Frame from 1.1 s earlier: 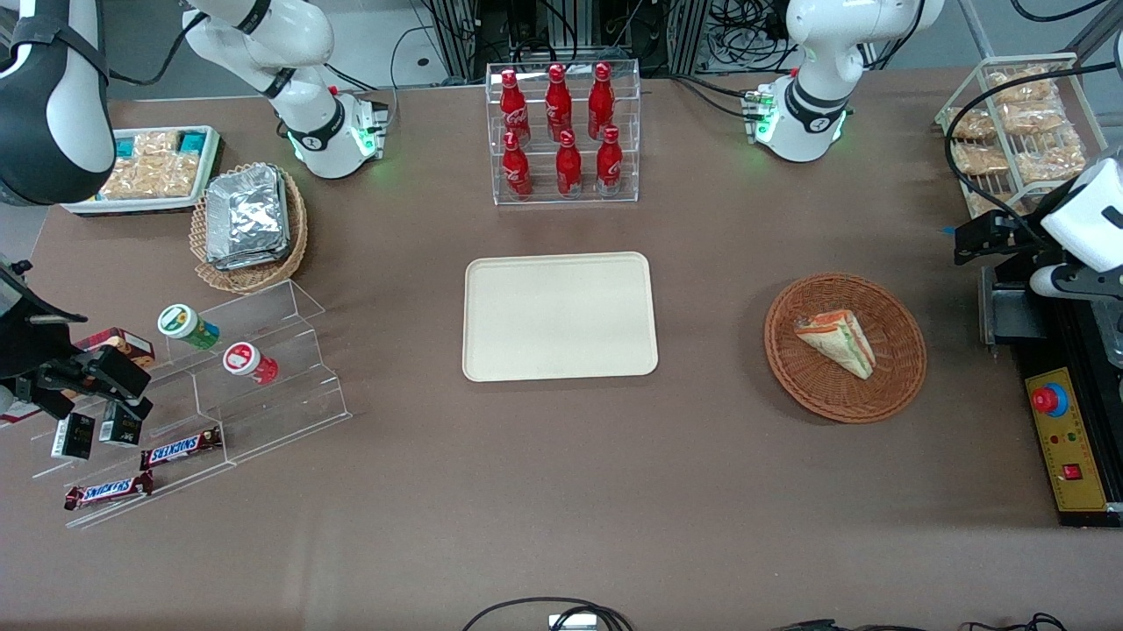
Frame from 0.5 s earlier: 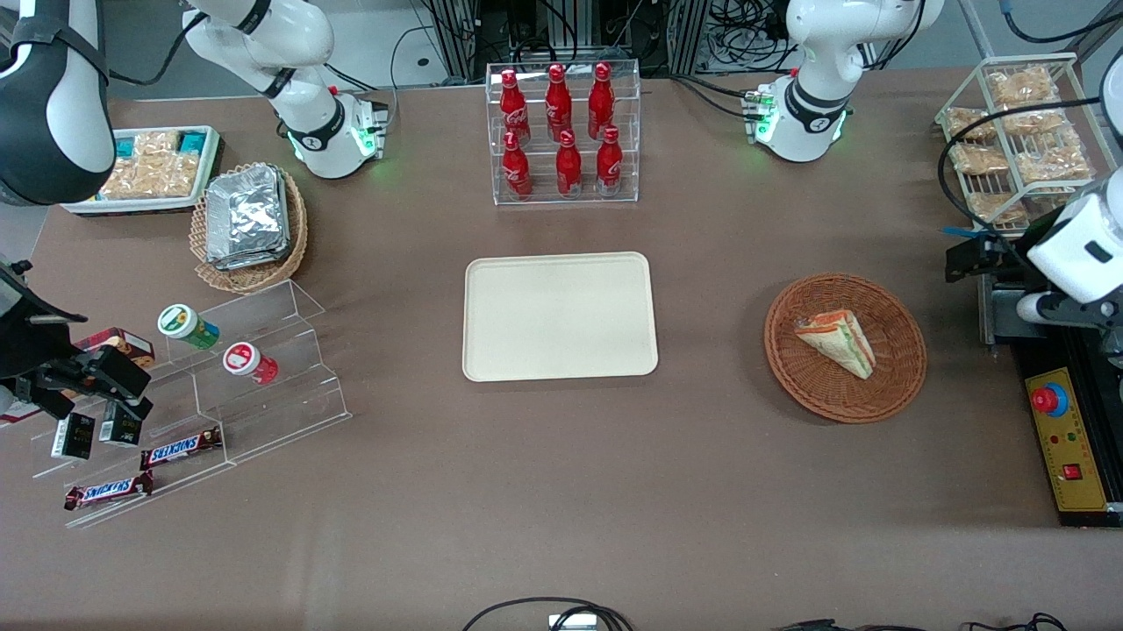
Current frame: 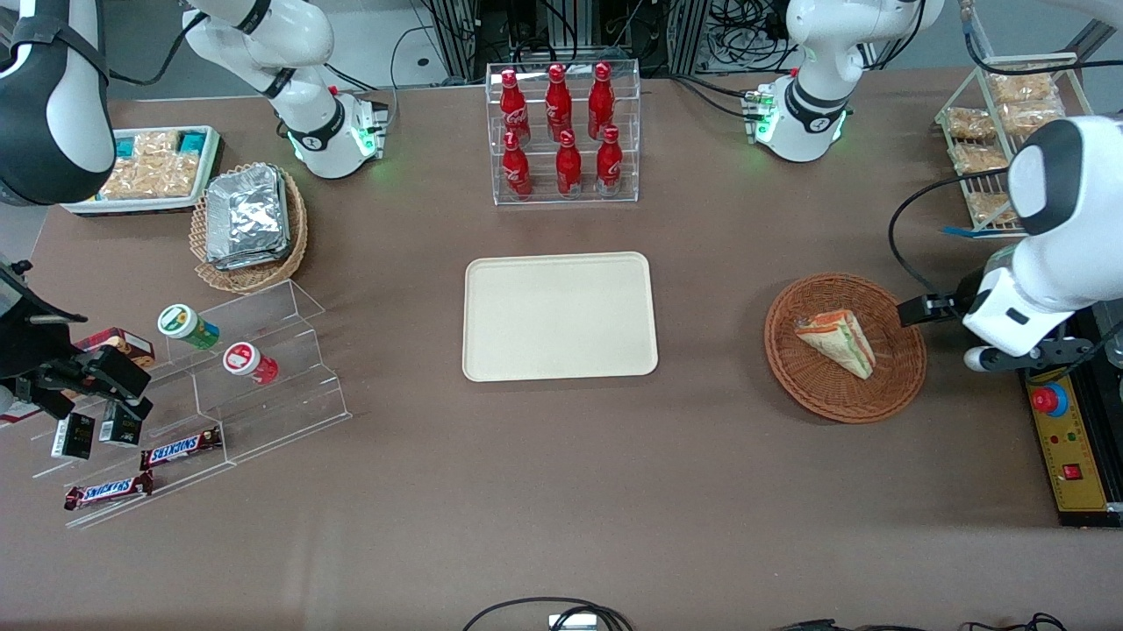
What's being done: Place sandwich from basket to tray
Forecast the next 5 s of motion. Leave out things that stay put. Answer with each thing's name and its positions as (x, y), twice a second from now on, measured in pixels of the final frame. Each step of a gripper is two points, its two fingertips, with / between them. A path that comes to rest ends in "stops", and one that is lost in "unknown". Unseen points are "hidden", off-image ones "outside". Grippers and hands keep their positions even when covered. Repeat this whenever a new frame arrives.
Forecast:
wrapped triangular sandwich: (839, 340) (839, 340) (839, 340) (839, 340) (839, 340) (842, 343) (843, 342) (837, 337) (744, 330) (663, 314) (624, 305)
gripper: (905, 320)/(965, 313) (866, 328)/(914, 309) (843, 331)/(885, 308) (835, 336)/(871, 311) (827, 343)/(860, 317) (832, 341)/(845, 330) (865, 332)/(874, 326) (832, 327)/(843, 323) (725, 303)/(737, 302) (656, 283)/(666, 284) (612, 287)/(622, 288)

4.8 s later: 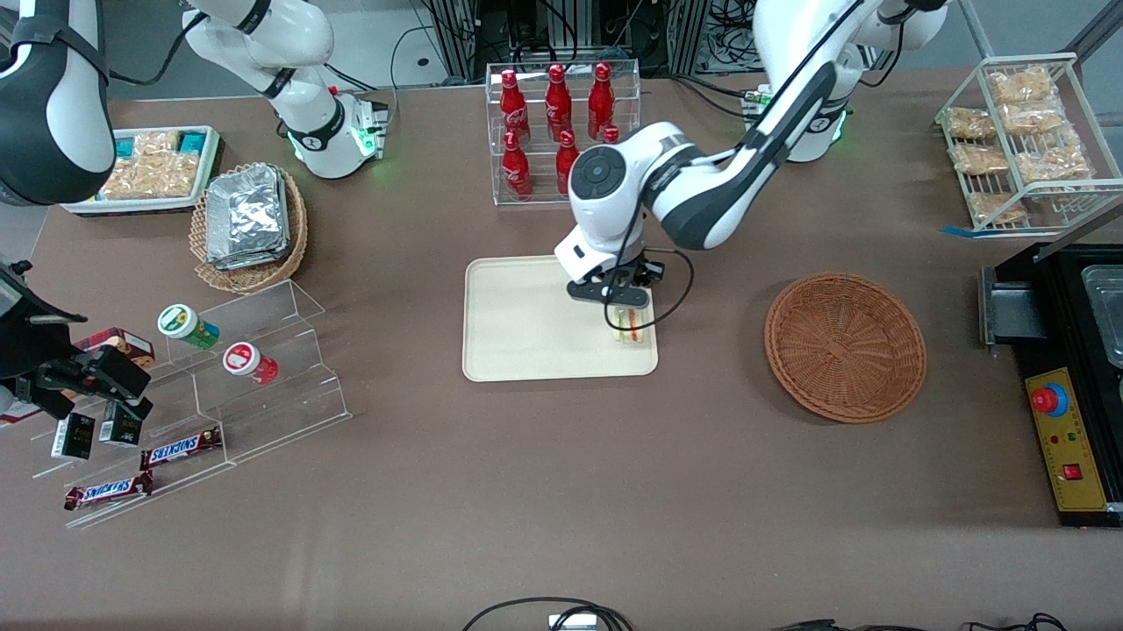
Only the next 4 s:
gripper: (623, 288)/(633, 289) (610, 286)/(618, 287) (607, 286)/(618, 287) (591, 285)/(631, 288) (593, 312)/(639, 311) (653, 359)/(704, 344) (750, 372)/(803, 346) (831, 345)/(893, 324) (932, 300)/(1003, 287)

